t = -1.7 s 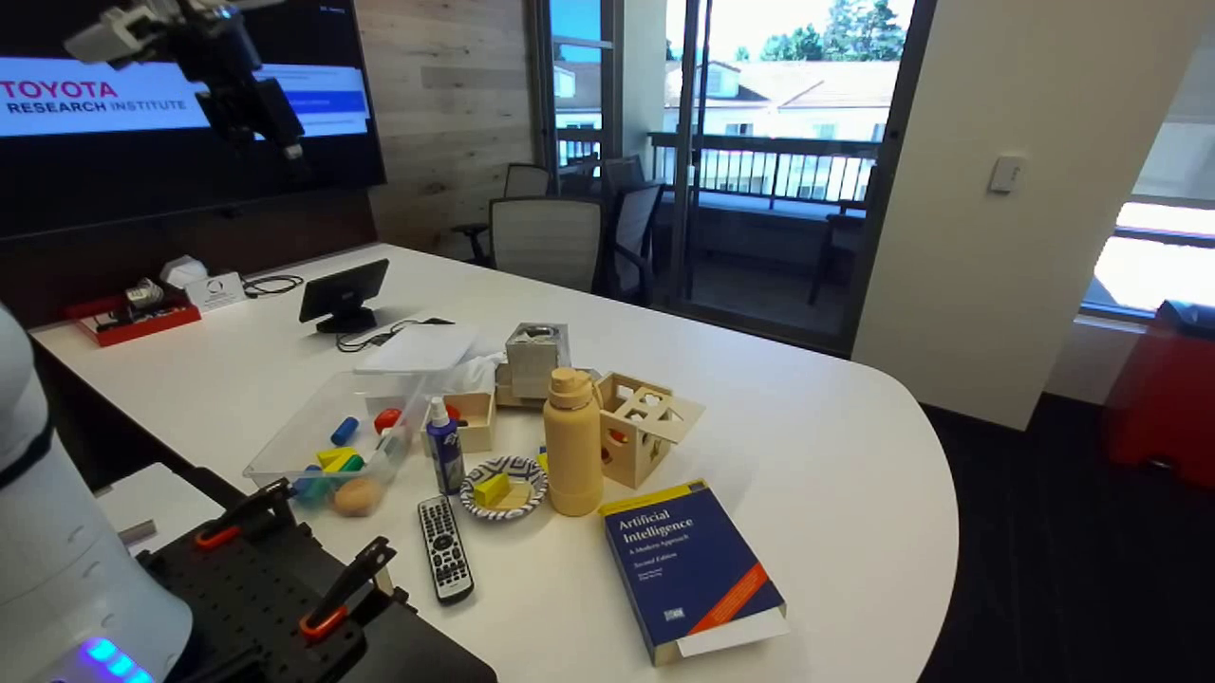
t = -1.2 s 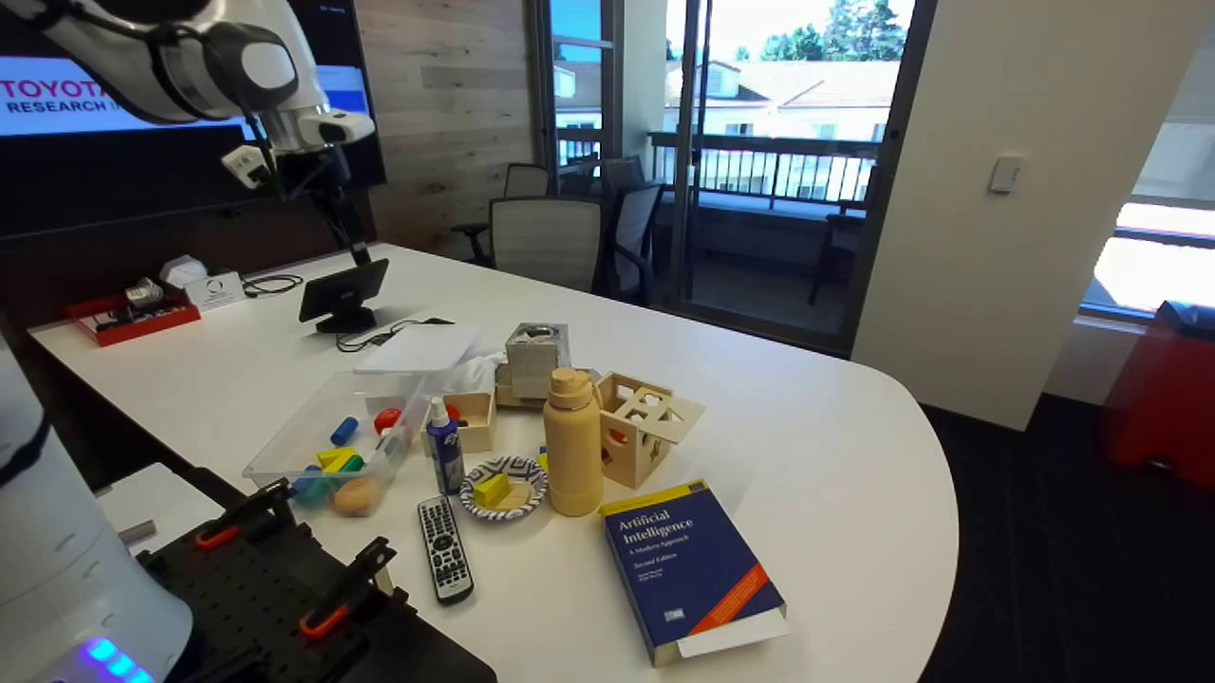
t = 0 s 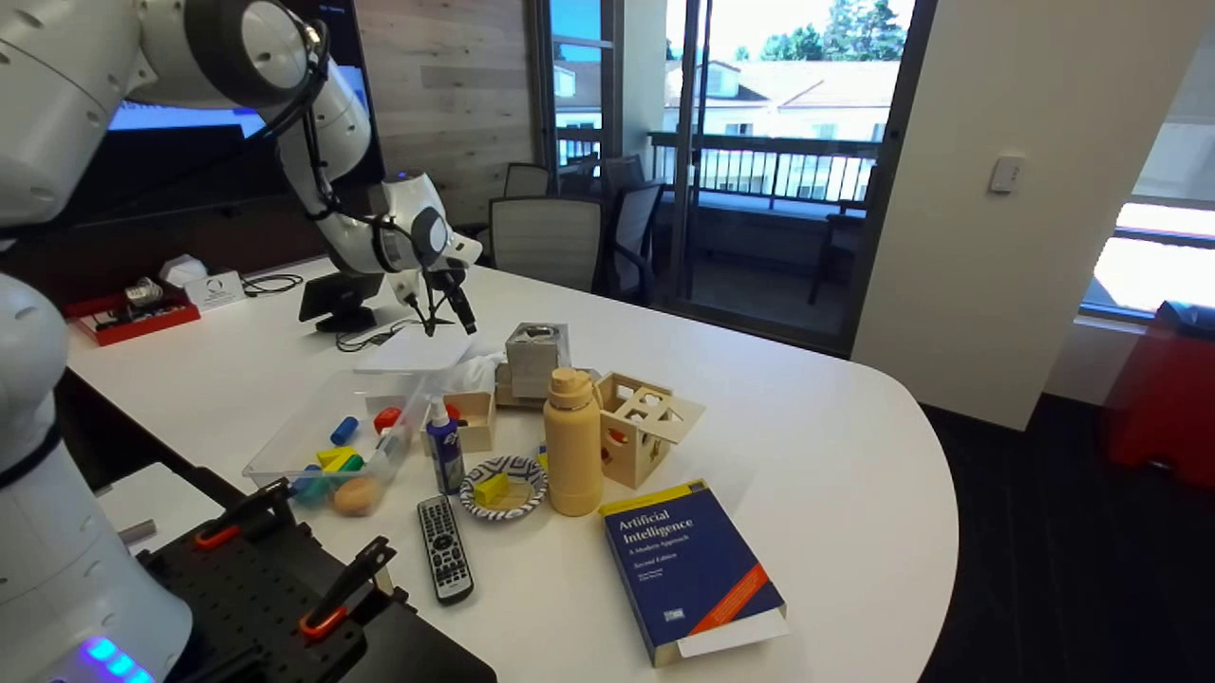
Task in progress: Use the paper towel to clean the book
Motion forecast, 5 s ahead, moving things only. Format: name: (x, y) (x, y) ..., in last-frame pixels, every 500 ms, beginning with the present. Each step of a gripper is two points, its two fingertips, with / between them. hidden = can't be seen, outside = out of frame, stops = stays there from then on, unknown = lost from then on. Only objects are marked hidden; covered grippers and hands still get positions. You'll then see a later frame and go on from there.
white paper towel: (475, 374) (475, 374) (475, 374) (475, 374) (475, 374) (475, 374) (481, 343) (491, 296) (501, 250) (547, 271) (607, 317)
gripper: (472, 330)/(459, 309) (479, 344)/(469, 322) (476, 362)/(470, 338) (470, 374)/(465, 351) (470, 378)/(467, 361) (470, 376)/(469, 373) (468, 362)/(468, 362) (455, 301)/(455, 300) (478, 229)/(478, 228) (552, 163)/(552, 163) (626, 191)/(626, 190)

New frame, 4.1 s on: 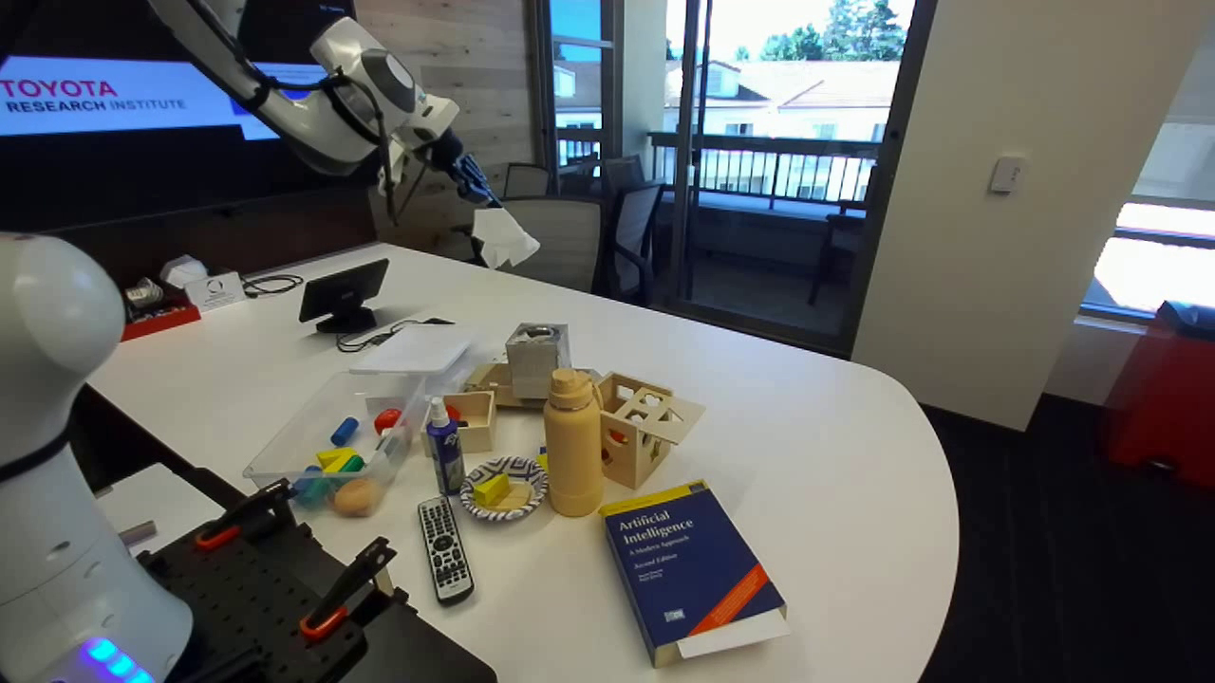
white paper towel: (503, 237) (563, 283) (623, 330) (664, 390) (667, 477) (673, 526) (682, 531) (692, 536) (691, 530) (682, 521) (689, 541)
gripper: (496, 207)/(496, 207) (570, 156)/(570, 156) (641, 223)/(642, 223) (661, 364)/(661, 364) (657, 452)/(657, 452) (670, 522)/(670, 522) (694, 573)/(694, 573) (716, 553)/(716, 552) (679, 513)/(679, 513) (659, 513)/(659, 513) (667, 534)/(667, 534)

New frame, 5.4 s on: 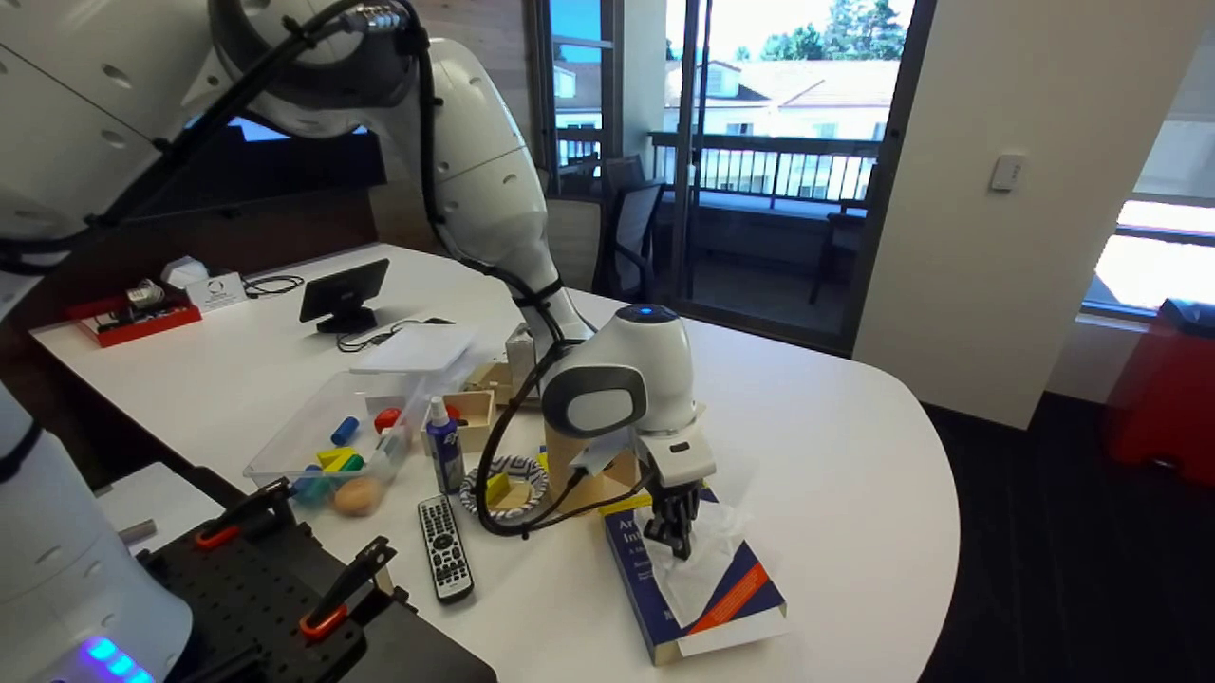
white paper towel: (695, 560) (705, 584) (694, 545) (679, 518) (674, 523) (666, 546) (665, 583) (678, 586) (698, 567) (711, 539) (699, 522)
gripper: (683, 554)/(684, 554) (696, 573)/(696, 573) (685, 514)/(686, 513) (659, 498)/(660, 497) (646, 507)/(646, 506) (645, 533)/(645, 533) (647, 581)/(647, 581) (679, 594)/(680, 593) (689, 557)/(689, 557) (699, 523)/(699, 523) (674, 503)/(675, 503)

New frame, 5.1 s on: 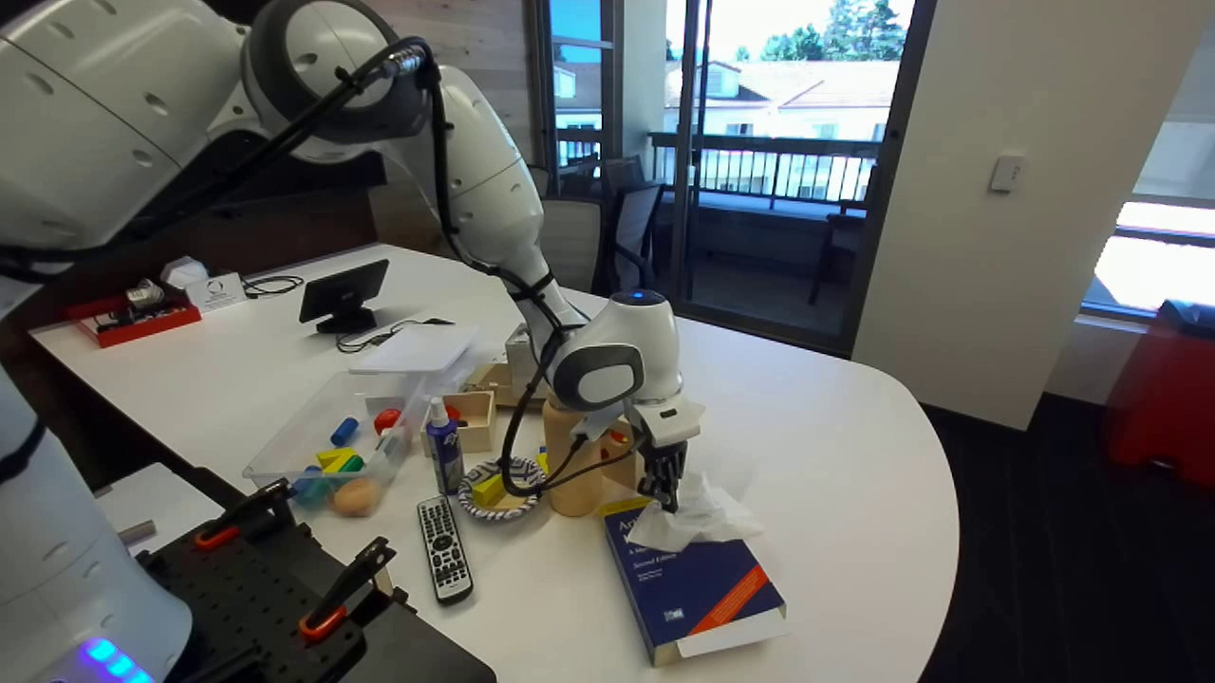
white paper towel: (695, 518) (695, 540) (703, 581) (707, 549) (683, 419) (640, 307) (511, 280) (403, 288) (431, 284) (456, 287) (468, 321)
gripper: (672, 508)/(672, 508) (674, 540)/(674, 539) (693, 578)/(693, 578) (701, 512)/(701, 511) (659, 388)/(659, 387) (630, 252)/(630, 252) (495, 249)/(495, 249) (379, 256)/(379, 256) (399, 251)/(399, 251) (454, 258)/(454, 258) (471, 291)/(470, 291)

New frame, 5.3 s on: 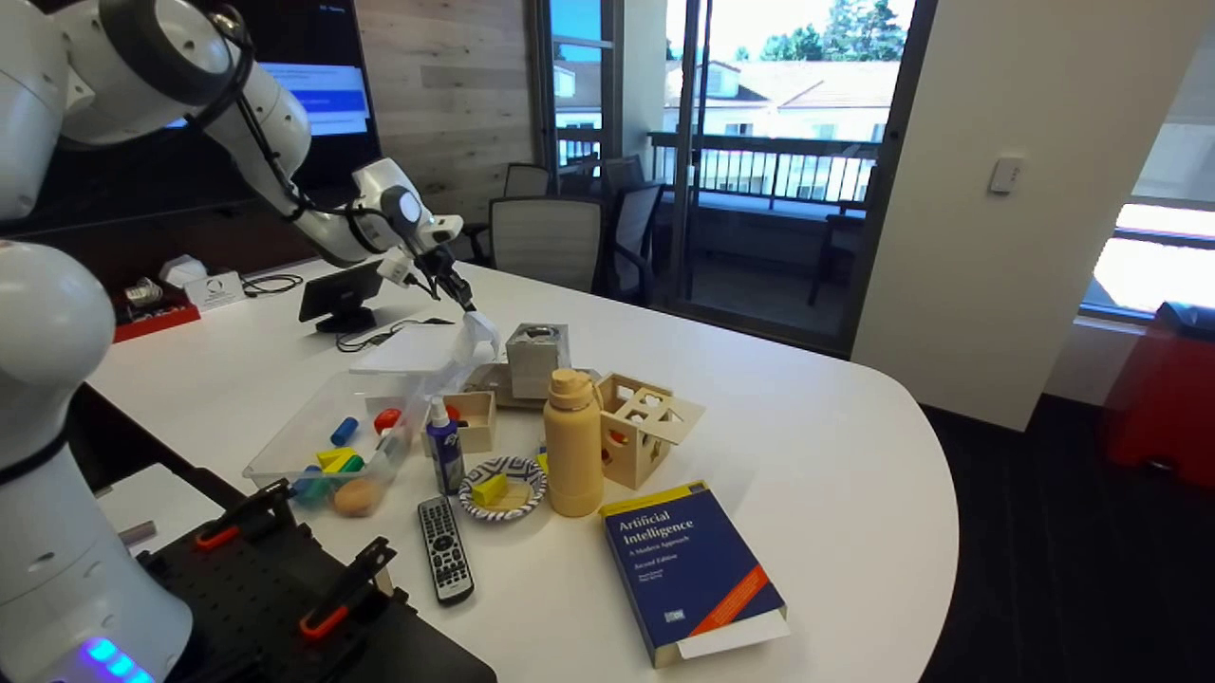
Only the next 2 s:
white paper towel: (477, 343) (476, 357) (475, 370) stops
gripper: (472, 310)/(472, 310) (473, 330)/(473, 330) (467, 328)/(456, 322) (466, 268)/(447, 256) (465, 217)/(451, 206)

